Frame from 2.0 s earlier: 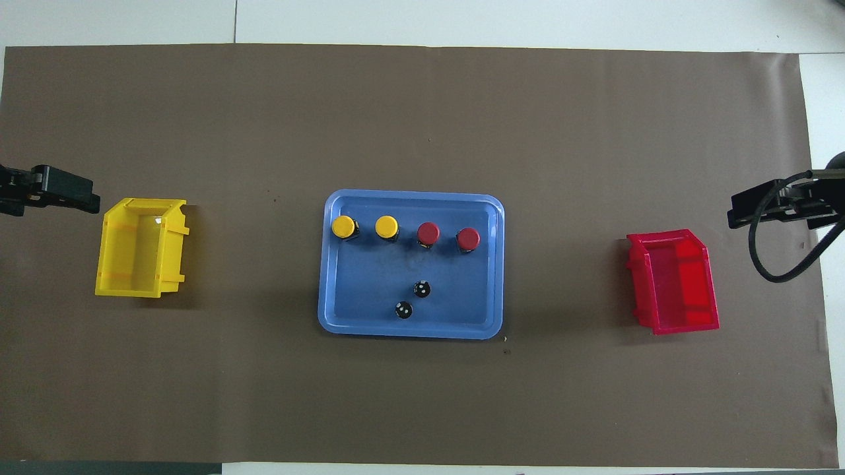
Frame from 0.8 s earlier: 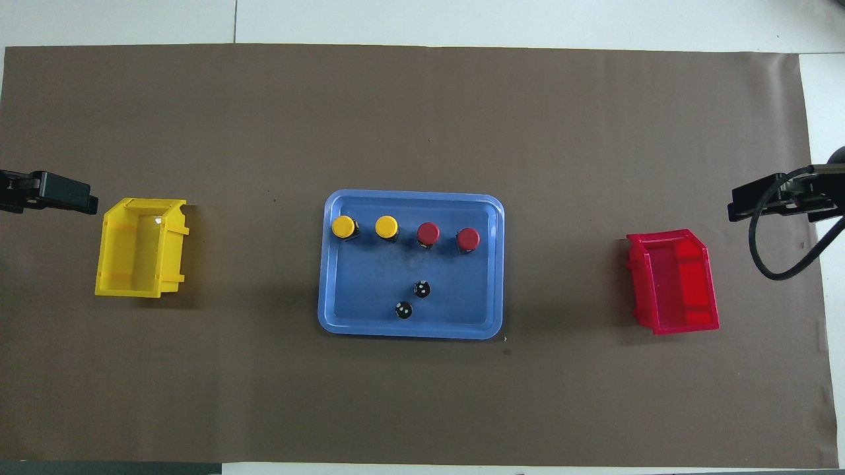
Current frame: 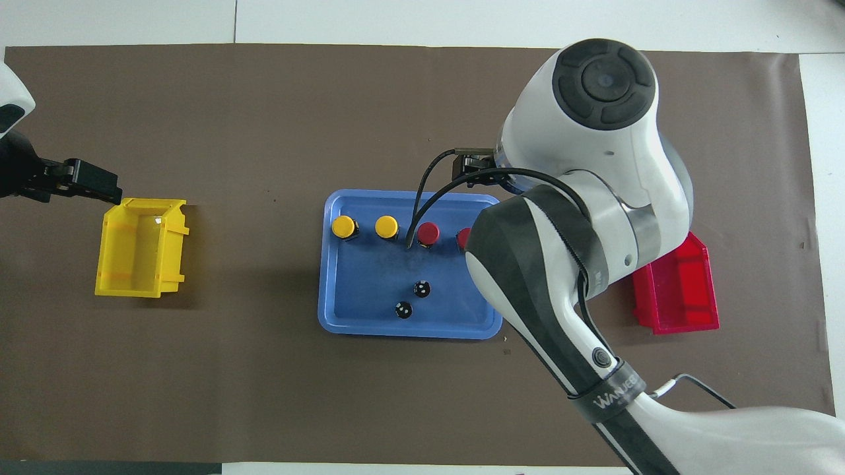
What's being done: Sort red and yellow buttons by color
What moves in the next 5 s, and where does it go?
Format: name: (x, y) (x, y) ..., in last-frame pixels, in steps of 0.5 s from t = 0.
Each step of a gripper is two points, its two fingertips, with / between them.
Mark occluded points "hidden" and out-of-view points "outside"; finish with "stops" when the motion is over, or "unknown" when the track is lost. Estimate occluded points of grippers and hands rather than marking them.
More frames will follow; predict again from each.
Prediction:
yellow button: (345, 227) (345, 227) (345, 227) (345, 227) (345, 227) (345, 227) (285, 217) (164, 202) (117, 213) (125, 232) (132, 252)
robot's left gripper: (113, 195)/(45, 193) (224, 195)/(159, 195) (324, 187)/(269, 193) (358, 209)/(307, 214) (362, 221)/(321, 227) (354, 226)/(333, 229) (326, 219)/(301, 223) (148, 191)/(120, 192) (113, 210)/(87, 209) (114, 237)/(90, 234) (129, 252)/(106, 247)
robot's right gripper: (534, 184)/(475, 179) (519, 220)/(468, 215) (494, 231)/(448, 228) (487, 237)/(451, 234) (480, 238)/(459, 237) (590, 224)/(565, 225) (734, 280)/(709, 281) (715, 288)/(693, 289) (692, 294)/(671, 295) stops

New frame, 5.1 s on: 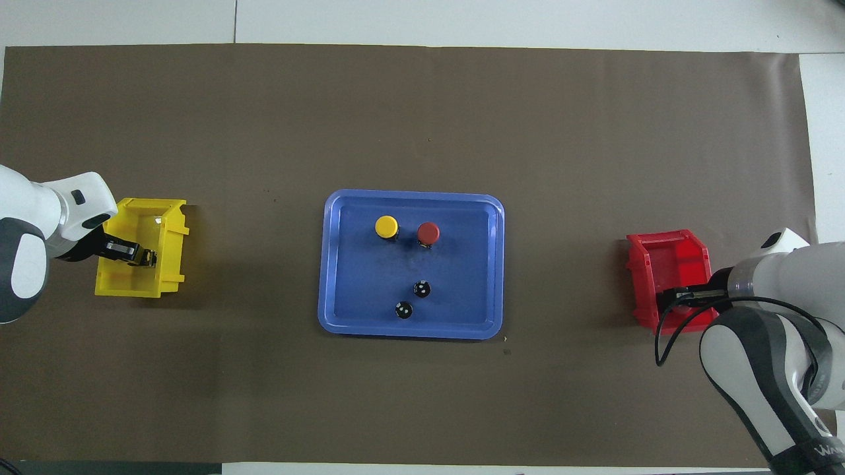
robot's left gripper: (135, 255)/(113, 250) (144, 266)/(123, 261) (143, 264)/(115, 258) (118, 254)/(88, 248) (184, 245)/(133, 240) (241, 214)/(183, 218) (302, 191)/(246, 202) (316, 181)/(261, 191) (369, 204)/(317, 211) (407, 219)/(357, 226) (406, 219)/(363, 226)
robot's right gripper: (695, 296)/(666, 297) (706, 275)/(674, 278) (571, 201)/(527, 197) (451, 205)/(412, 202) (443, 218)/(408, 216) (446, 226)/(412, 225) (438, 232)/(411, 231) (458, 211)/(437, 209) (611, 218)/(584, 220) (715, 250)/(692, 255) (695, 256)/(675, 262)

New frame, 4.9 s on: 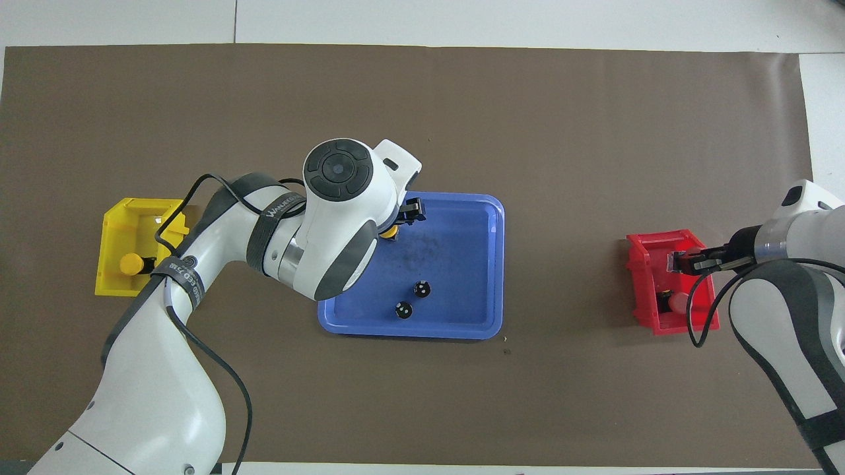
yellow button: (387, 228) (387, 228) (344, 218) (211, 208) (116, 210) (130, 218) (137, 222) stops
robot's left gripper: (407, 217)/(361, 225) (399, 224)/(378, 228) (364, 212)/(341, 217) (204, 200)/(180, 202) (117, 206)/(94, 207) (133, 211)/(112, 213) (147, 221)/(126, 222) (150, 221)/(129, 222) (151, 220)/(122, 221) (139, 213)/(108, 215) (103, 194)/(59, 195)
robot's right gripper: (699, 256)/(678, 261) (680, 257)/(660, 263) (678, 259)/(658, 265) (686, 257)/(654, 267) (704, 238)/(670, 247) (810, 228)/(744, 240) outside/(777, 216) outside/(779, 217) outside/(788, 216) stops

